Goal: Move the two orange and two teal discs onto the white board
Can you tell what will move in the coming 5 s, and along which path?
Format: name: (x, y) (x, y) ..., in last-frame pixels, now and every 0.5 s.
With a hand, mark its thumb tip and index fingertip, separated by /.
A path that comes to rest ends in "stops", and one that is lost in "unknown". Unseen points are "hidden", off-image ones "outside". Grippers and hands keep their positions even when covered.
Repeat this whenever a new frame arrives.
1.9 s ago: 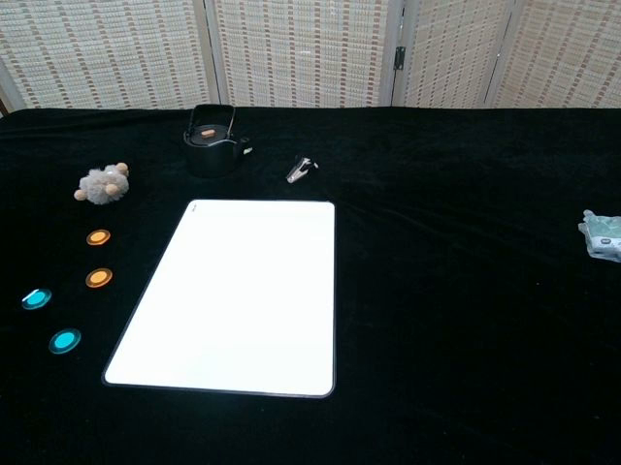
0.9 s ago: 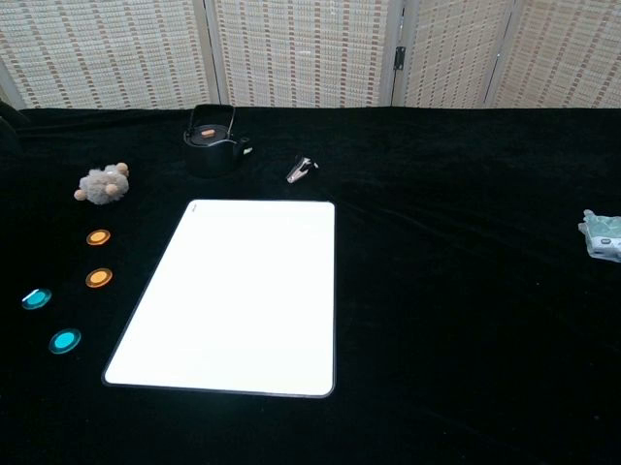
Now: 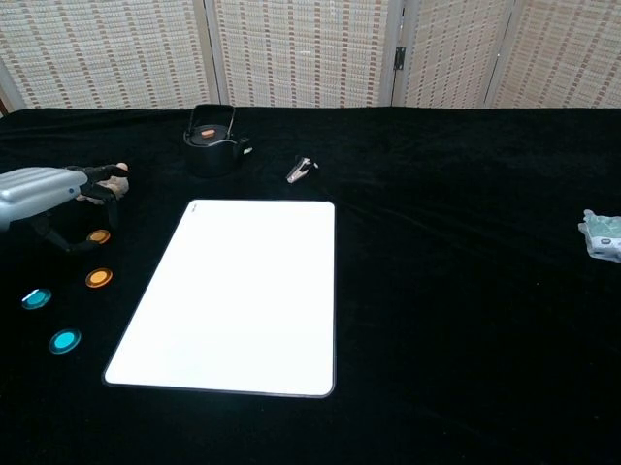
orange disc: (98, 237) (97, 237) (96, 236) (98, 235) (119, 225) (197, 219) (215, 237) stops
left hand: (95, 244)/(114, 225) (92, 245)/(109, 225) (90, 244)/(106, 226) (91, 244)/(106, 226) (112, 234)/(128, 215) (190, 230)/(208, 210) (191, 238)/(218, 205) (105, 270)/(131, 241) (88, 292)/(113, 264) (91, 288)/(112, 264) (94, 284)/(114, 260)

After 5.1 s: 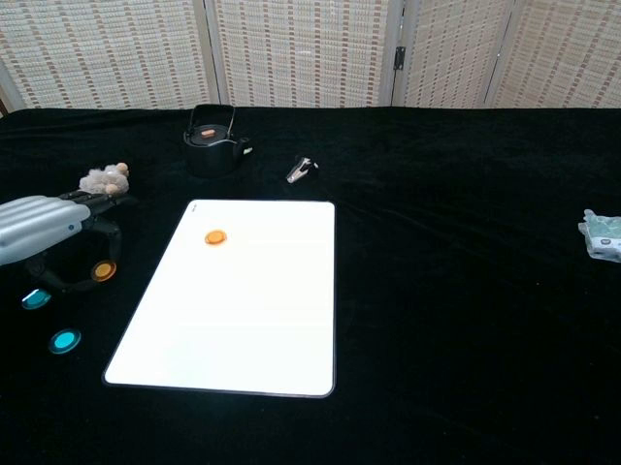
orange disc: (104, 270) (167, 232) (233, 228) (252, 232) (253, 240) stops
teal disc: (37, 298) (37, 298) (37, 298) (37, 298) (37, 298) (37, 298) (37, 298) (37, 298) (37, 298) (39, 297) (58, 279)
left hand: (95, 283)/(115, 259) (160, 244)/(179, 222) (226, 238)/(244, 219) (245, 244)/(262, 225) (243, 243)/(269, 217) (148, 240)/(171, 214) (68, 265)/(91, 238) (32, 297)/(58, 268) (29, 310)/(53, 283) (30, 310)/(50, 287) (49, 293)/(70, 267)

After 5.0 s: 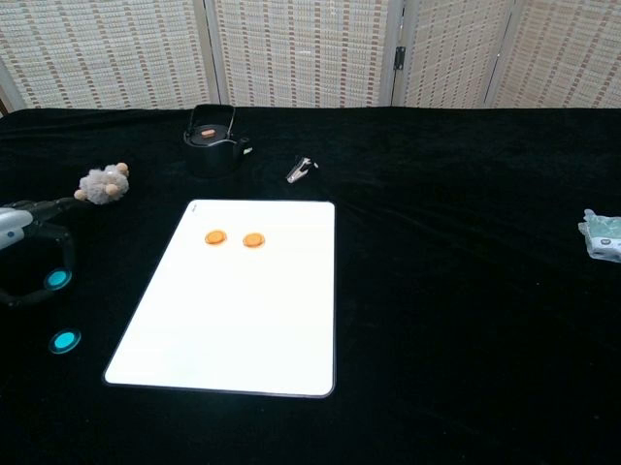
teal disc: (58, 279) (166, 262) (187, 277) (196, 283) stops
teal disc: (65, 341) (65, 341) (65, 341) (65, 341) (65, 341) (65, 341) (65, 341) (65, 341) (66, 331) (156, 267) (239, 278)
left hand: (49, 293)/(70, 267) (157, 275)/(180, 252) (168, 283)/(200, 250) (127, 283)/(158, 252) (65, 318)/(97, 287) (45, 349)/(80, 315) (51, 360)/(85, 325) (53, 357)/(82, 326) (55, 347)/(82, 318) (148, 282)/(172, 257) (231, 291)/(253, 269)

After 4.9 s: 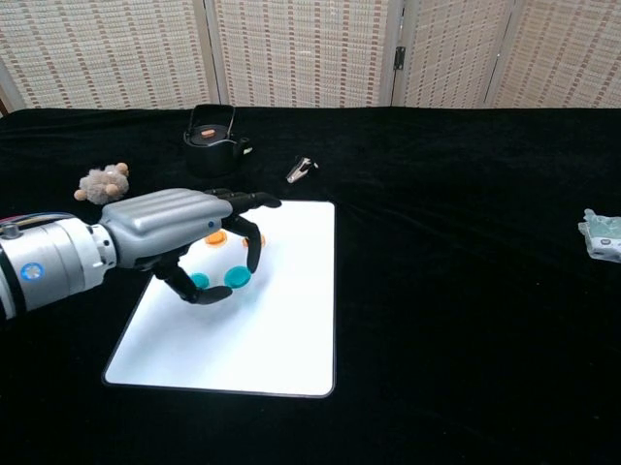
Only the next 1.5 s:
left hand: (229, 291)/(251, 268) (237, 294)/(258, 272) (231, 288)/(262, 259) (167, 228)/(197, 184)

